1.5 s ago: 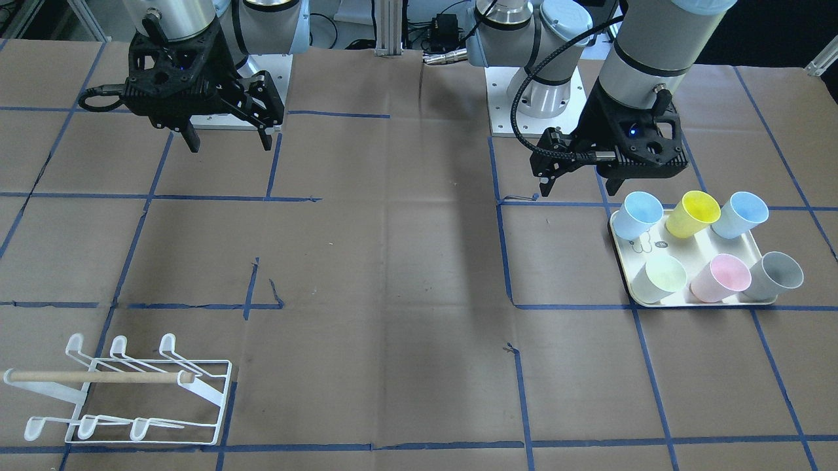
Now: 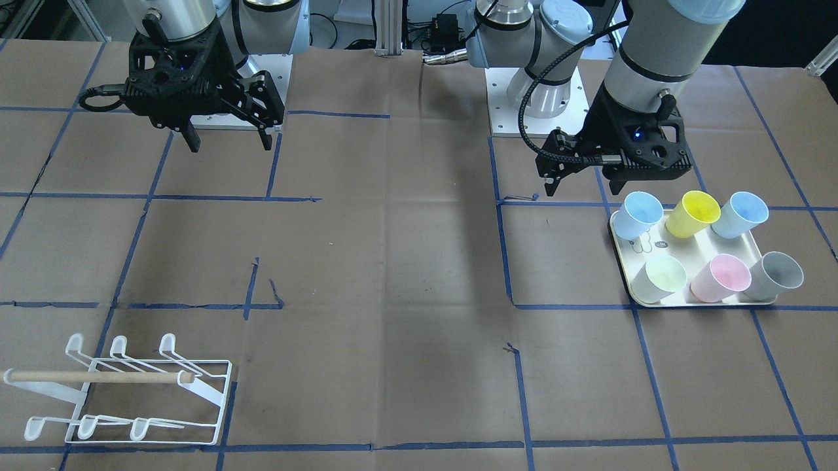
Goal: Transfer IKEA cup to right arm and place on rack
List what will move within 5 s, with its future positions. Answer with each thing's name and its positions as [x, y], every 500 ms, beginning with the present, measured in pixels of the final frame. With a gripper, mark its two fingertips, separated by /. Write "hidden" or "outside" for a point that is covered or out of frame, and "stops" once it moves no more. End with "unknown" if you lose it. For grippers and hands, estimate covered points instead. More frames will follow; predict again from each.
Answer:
pale greenish-white cup: [659, 277] [659, 277] [659, 277] [659, 277] [659, 277] [659, 277] [660, 277] [661, 277] [682, 279] [707, 281] [618, 277]
robot's left gripper: [610, 191]/[551, 192] [689, 198]/[631, 198] [731, 214]/[676, 213] [712, 254]/[662, 254] [681, 275]/[636, 275] [667, 273]/[623, 273] [657, 272]/[629, 272] [655, 269]/[654, 269] [694, 254]/[693, 254] [688, 263]/[686, 262] [592, 266]/[590, 265]
robot's right gripper: [267, 146]/[201, 148] [267, 148]/[202, 150] [267, 150]/[202, 152] [267, 148]/[202, 149] [267, 152]/[202, 154] [257, 204]/[191, 205] [285, 281]/[224, 283] [328, 283]/[290, 285] [352, 258]/[338, 262] [369, 244]/[358, 249] [381, 243]/[368, 247]

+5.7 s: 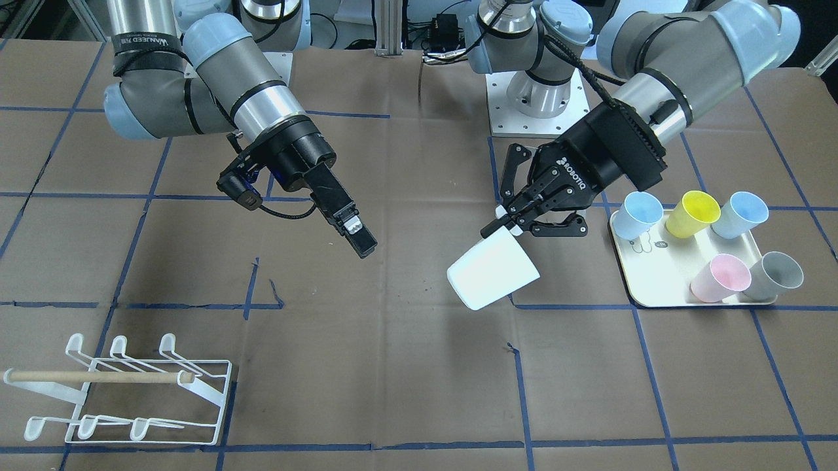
pale greenish-white cup: [492, 271] [459, 254] [426, 237] [423, 235] [423, 235] [423, 235] [423, 235] [424, 233] [425, 231] [418, 236] [368, 276]
robot's left gripper: [486, 240]/[485, 239] [451, 226]/[450, 224] [419, 207]/[418, 205] [418, 207]/[417, 205] [418, 207]/[417, 205] [418, 206]/[417, 205] [418, 207]/[417, 205] [418, 205]/[417, 204] [426, 213]/[413, 194] [507, 238]/[463, 183] [599, 268]/[546, 231]
robot's right gripper: [370, 248]/[369, 253] [363, 251]/[371, 250] [368, 250]/[375, 247] [382, 243]/[385, 242] [395, 242]/[395, 242] [410, 249]/[408, 249] [416, 251]/[413, 250] [422, 251]/[419, 251] [423, 250]/[419, 249] [420, 252]/[416, 253] [371, 286]/[364, 292]

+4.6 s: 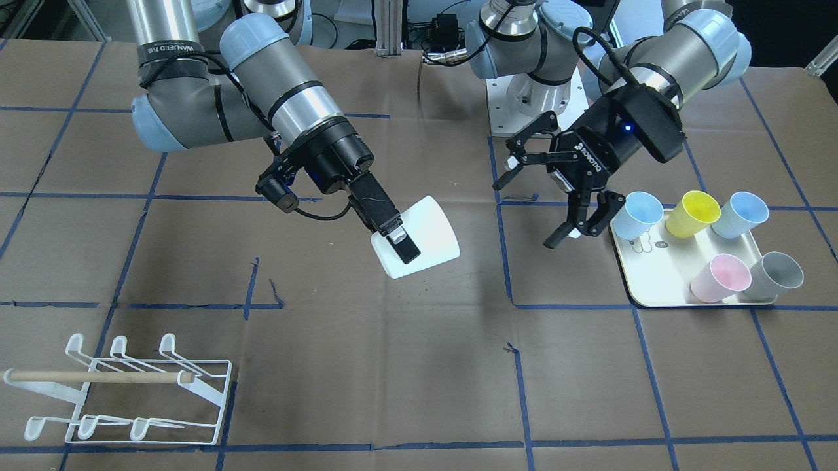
pale greenish-white cup: [415, 238] [348, 292] [269, 341] [178, 385] [146, 403] [113, 420] [96, 432] [116, 429] [134, 421] [145, 429] [152, 432]
robot's left gripper: [539, 245]/[493, 192] [618, 276]/[563, 246] [634, 263]/[572, 257] [624, 191]/[562, 194] [638, 147]/[580, 150] [691, 155]/[638, 156] [687, 188]/[640, 189] [656, 207]/[613, 208] [641, 213]/[601, 213] [640, 210]/[606, 210] [626, 212]/[624, 212]
robot's right gripper: [412, 258]/[408, 259] [354, 301]/[343, 309] [271, 362]/[241, 373] [195, 397]/[148, 404] [129, 424]/[73, 419] [108, 440]/[52, 430] [111, 456]/[57, 446] [132, 450]/[81, 441] [148, 439]/[99, 430] [154, 435]/[88, 423] [124, 425]/[49, 412]

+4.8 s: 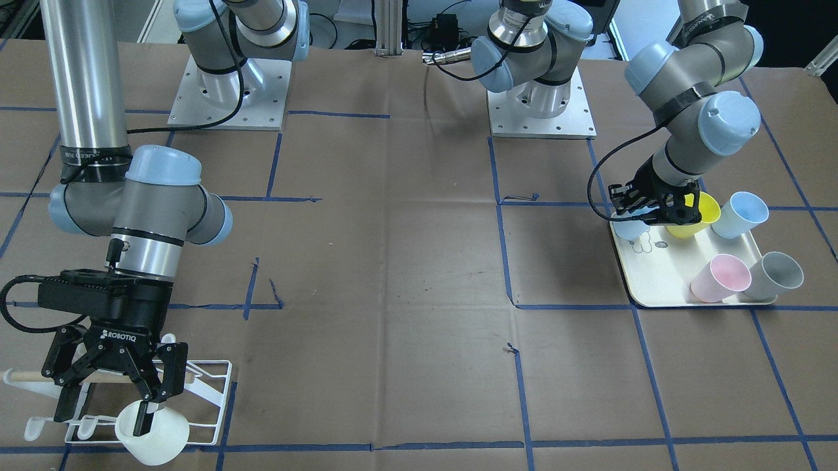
light blue cup: [638, 216] [661, 219] [665, 234] [649, 259] [617, 276] [563, 273] [510, 265] [474, 258] [465, 252] [456, 247] [450, 243]
robot's left gripper: [629, 211]/[615, 211] [638, 212]/[637, 212] [680, 215]/[679, 215] [652, 242]/[651, 241] [615, 240]/[614, 239] [553, 244]/[552, 243] [492, 241]/[491, 239] [464, 225]/[463, 223] [448, 217]/[447, 216] stops
robot's right gripper: [138, 433]/[67, 421] [114, 398]/[31, 386] [175, 340]/[96, 339] [240, 279]/[183, 300] [268, 260]/[241, 286] [291, 252]/[288, 272] [323, 242]/[331, 255] [347, 239]/[357, 246] [372, 236]/[377, 242] [392, 236]/[393, 241] [412, 239]/[406, 246]

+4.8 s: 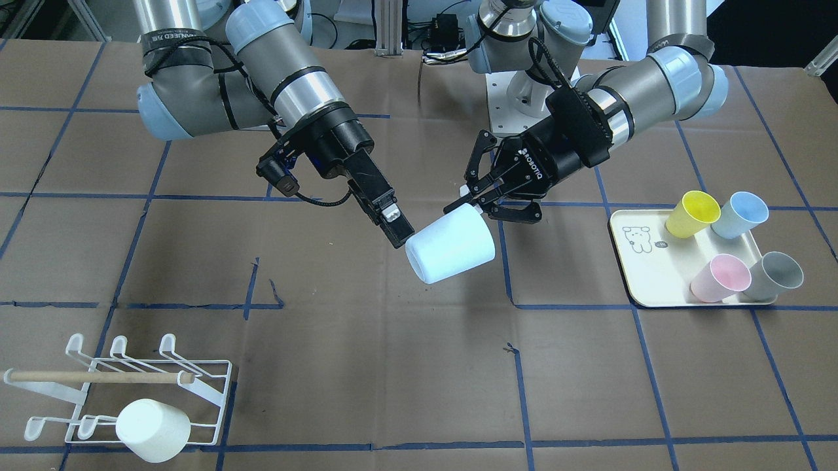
light blue cup: [450, 243] [450, 243] [450, 243] [450, 243] [451, 242] [452, 241] [452, 241] [350, 280] [248, 320] [129, 357] [24, 383]
robot's left gripper: [446, 216]/[445, 214] [446, 216]/[445, 214] [446, 215]/[445, 214] [446, 215]/[445, 213] [447, 215]/[445, 213] [475, 240]/[441, 187] [540, 258]/[495, 202] [606, 296]/[553, 259] [610, 290]/[552, 282] [619, 200]/[559, 200] [622, 175]/[562, 179]
robot's right gripper: [404, 237]/[401, 243] [424, 241]/[415, 249] [443, 253]/[430, 258] [451, 257]/[438, 260] [454, 259]/[442, 261] [454, 258]/[442, 261] [451, 260]/[440, 263] [379, 297]/[371, 301] [270, 339]/[256, 344] [129, 375]/[99, 379] outside

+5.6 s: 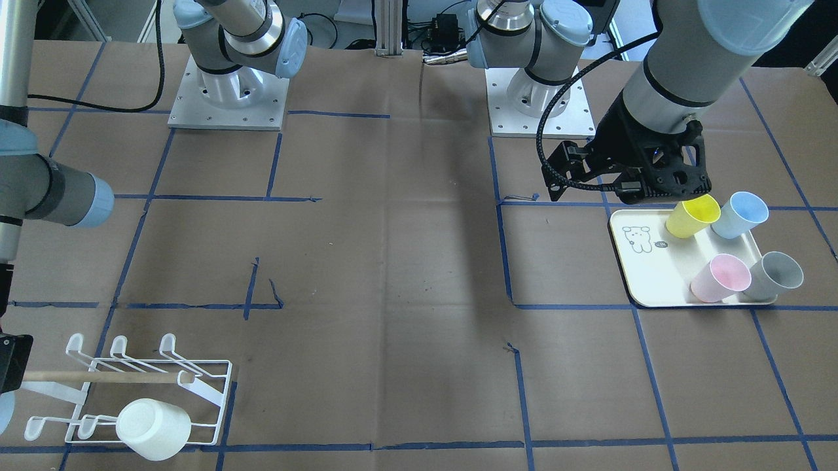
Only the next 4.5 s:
light blue cup: [0, 408] [10, 438] [27, 436] [45, 434] [55, 433] stops
robot's right gripper: outside outside [37, 457]/outside [57, 446]/outside [49, 439]/outside [31, 399]/outside [89, 307]/[23, 308] [181, 240]/[119, 242] [228, 202]/[163, 199] [231, 163]/[166, 160]

